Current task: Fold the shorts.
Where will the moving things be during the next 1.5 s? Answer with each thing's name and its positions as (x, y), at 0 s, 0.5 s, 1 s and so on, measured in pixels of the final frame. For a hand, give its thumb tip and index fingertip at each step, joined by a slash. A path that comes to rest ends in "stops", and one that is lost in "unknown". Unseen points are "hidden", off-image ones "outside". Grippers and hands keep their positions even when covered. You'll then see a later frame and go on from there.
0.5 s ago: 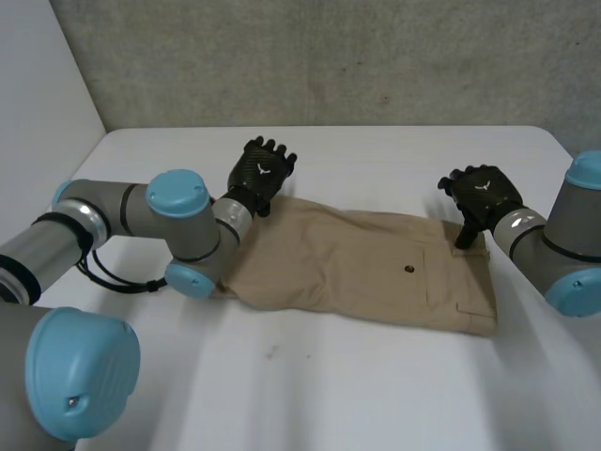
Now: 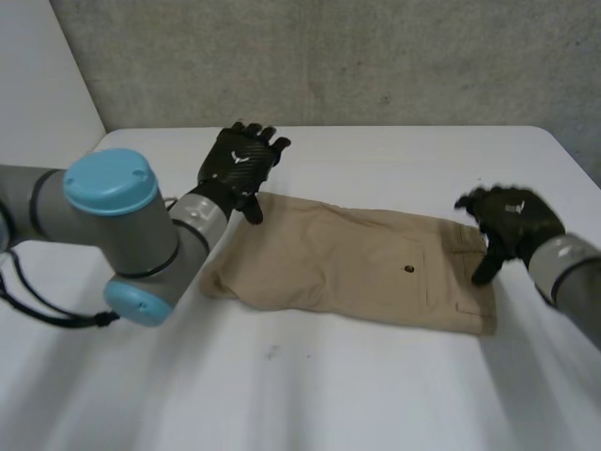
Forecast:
tan shorts: (351, 264) (370, 266) (351, 271) (345, 276)
left black-gloved robot hand: (255, 219)/(286, 142) (242, 272)/(267, 191) (221, 272)/(244, 187) (247, 242)/(273, 152)
right black-gloved robot hand: (477, 280)/(457, 205) (490, 297)/(488, 263) (343, 310)/(337, 284) (360, 267)/(340, 202)

